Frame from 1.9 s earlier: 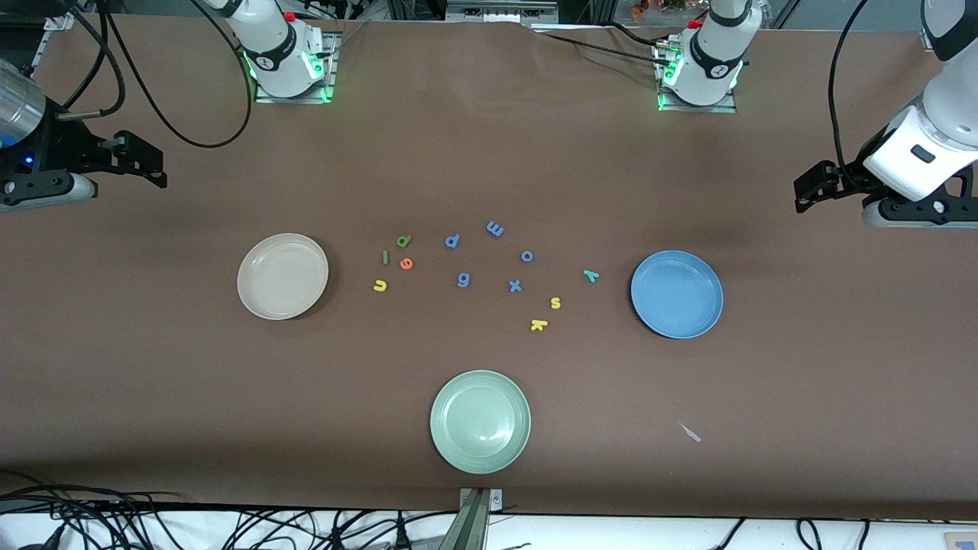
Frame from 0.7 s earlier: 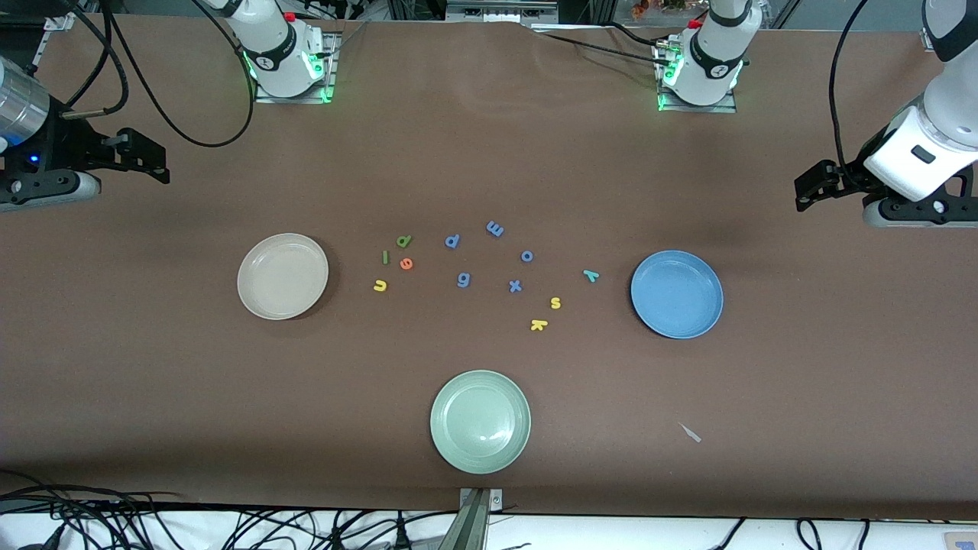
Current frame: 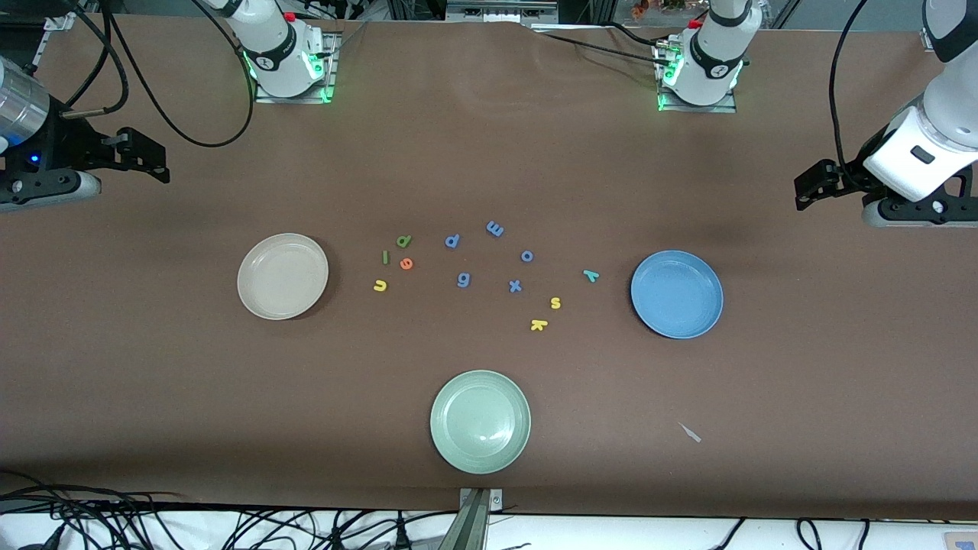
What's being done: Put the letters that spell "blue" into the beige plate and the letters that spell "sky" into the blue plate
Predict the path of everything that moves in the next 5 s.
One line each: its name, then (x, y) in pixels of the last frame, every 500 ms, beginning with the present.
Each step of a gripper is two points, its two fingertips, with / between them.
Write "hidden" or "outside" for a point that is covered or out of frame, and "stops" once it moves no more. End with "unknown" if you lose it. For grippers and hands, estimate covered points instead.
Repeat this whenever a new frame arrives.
robot's left gripper: (800, 205)/(860, 206) (800, 205)/(860, 206) (800, 205)/(860, 206) (800, 205)/(860, 206) (800, 205)/(860, 206) (799, 205)/(860, 206) (795, 203)/(855, 204) (787, 205)/(848, 208) (786, 207)/(847, 209) (760, 210)/(818, 214) (670, 248)/(721, 259)
robot's right gripper: (103, 188)/(166, 178) (103, 188)/(166, 178) (103, 187)/(166, 178) (103, 187)/(165, 178) (103, 188)/(165, 178) (103, 188)/(165, 178) (103, 188)/(165, 178) (101, 188)/(163, 178) (103, 187)/(164, 178) (153, 221)/(206, 211) (226, 256)/(275, 250)

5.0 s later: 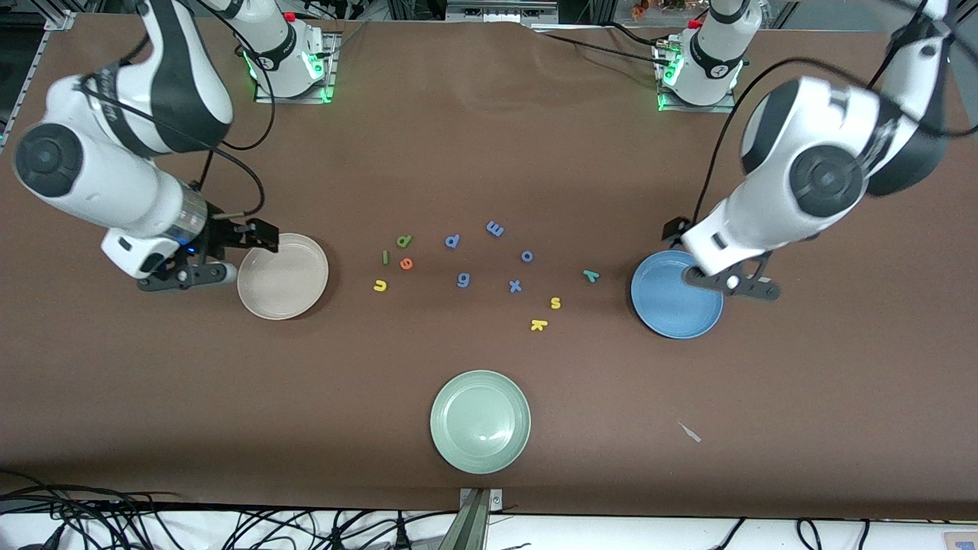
yellow letter u: (381, 286) (381, 286) (381, 286) hidden hidden hidden hidden hidden hidden (309, 277) hidden
robot's left gripper: (674, 244)/(725, 255) (618, 287)/(664, 292) (591, 314)/(631, 297) (554, 320)/(578, 287) (537, 343)/(547, 308) (528, 333)/(535, 307) (529, 327)/(533, 313) (531, 327)/(534, 317) (578, 315)/(584, 306) (624, 305)/(633, 299) (675, 309)/(687, 306)
robot's right gripper: (223, 255)/(273, 248) (281, 273)/(326, 271) (338, 294)/(377, 301) (364, 293)/(401, 302) (364, 287)/(396, 296) (375, 287)/(385, 290) (354, 283)/(365, 285) (301, 267)/(313, 267) (294, 267)/(306, 267) (296, 270)/(319, 269) (312, 264)/(337, 265)

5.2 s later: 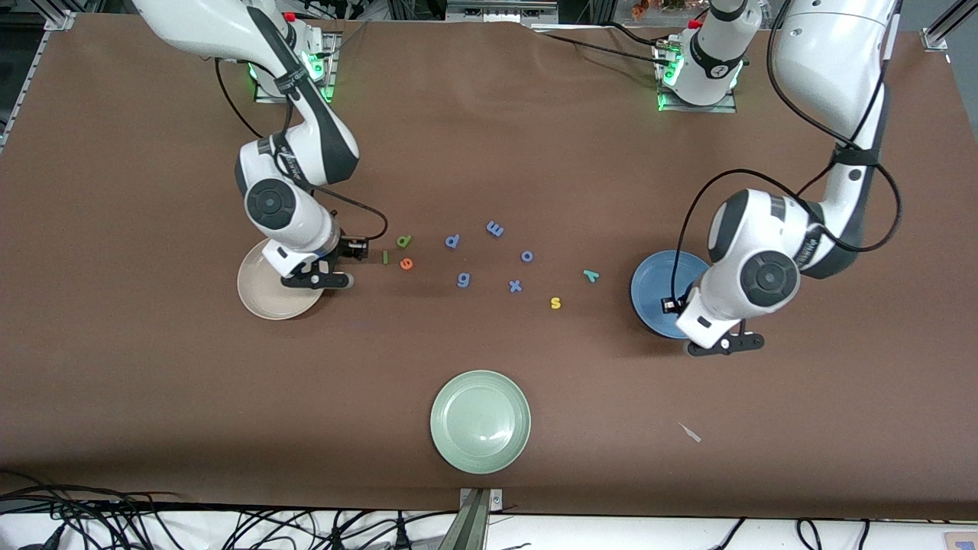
green letter l: (385, 257) (385, 257) hidden hidden hidden hidden hidden (292, 281) stops
robot's left gripper: (676, 307)/(687, 305) (657, 295)/(671, 294) (643, 294)/(684, 291) (593, 292)/(635, 291) (553, 298)/(593, 295) (543, 301)/(577, 298) (554, 302)/(563, 301) (580, 308)/(589, 307) (646, 301)/(655, 300) (659, 286)/(668, 286) (654, 282)/(675, 281)
robot's right gripper: (333, 257)/(357, 257) (359, 258)/(383, 257) (368, 259)/(391, 257) (379, 259)/(383, 258) (333, 265)/(336, 264) (288, 273)/(298, 270) (303, 270)/(316, 267) (372, 265)/(386, 265) (394, 271)/(408, 272) stops

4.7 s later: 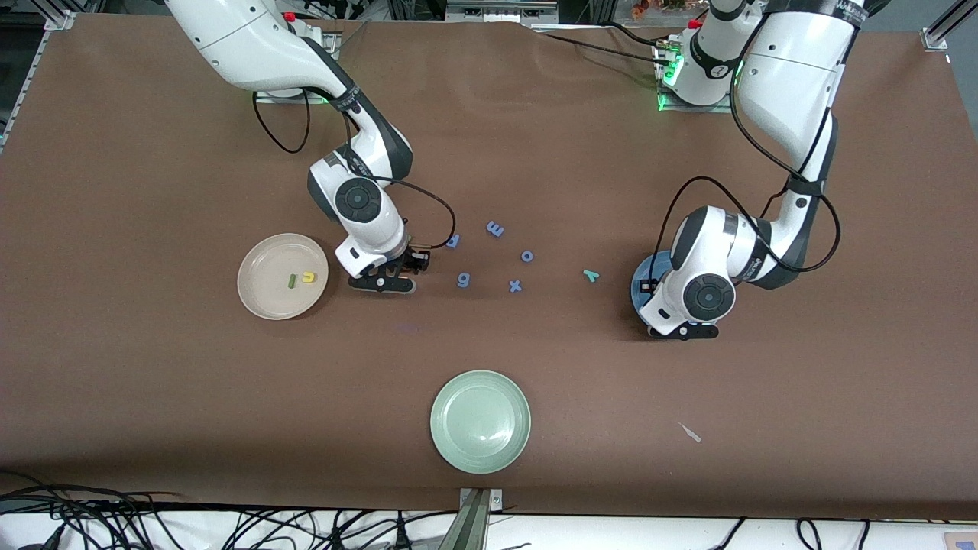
robot's left gripper: (659, 283)/(669, 282) (649, 284)/(683, 282) (613, 283)/(653, 271) (576, 294)/(605, 269) (576, 287)/(592, 272) (580, 283)/(587, 277) (599, 275)/(608, 269) (642, 277)/(652, 273) (678, 284)/(689, 283) (675, 286)/(710, 286) (666, 300)/(712, 299)
robot's right gripper: (393, 269)/(414, 271) (395, 268)/(412, 269) (395, 271)/(407, 272) (319, 284)/(332, 282) (297, 283)/(315, 279) (321, 272)/(353, 270) (378, 246)/(407, 254) (385, 240)/(412, 249) (398, 242)/(408, 245) (377, 245)/(389, 248) (296, 268)/(308, 266)

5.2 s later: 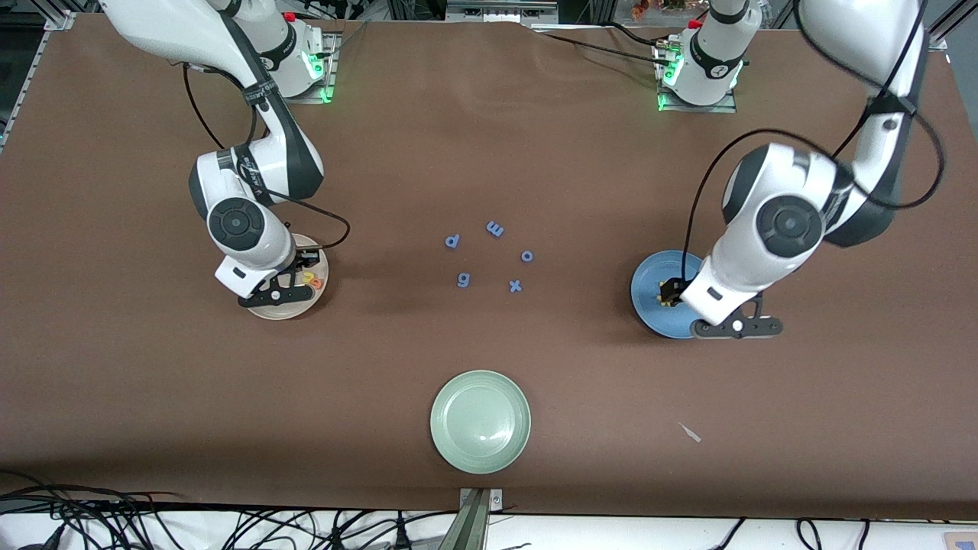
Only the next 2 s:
robot's left gripper: (674, 299)/(723, 298) (725, 261)/(785, 256) (756, 255)/(816, 251) (799, 222)/(861, 219) (795, 213)/(857, 210)
robot's right gripper: (284, 269)/(298, 267) (276, 267)/(313, 264) (252, 254)/(302, 252) (145, 206)/(206, 206) (117, 190)/(180, 189)

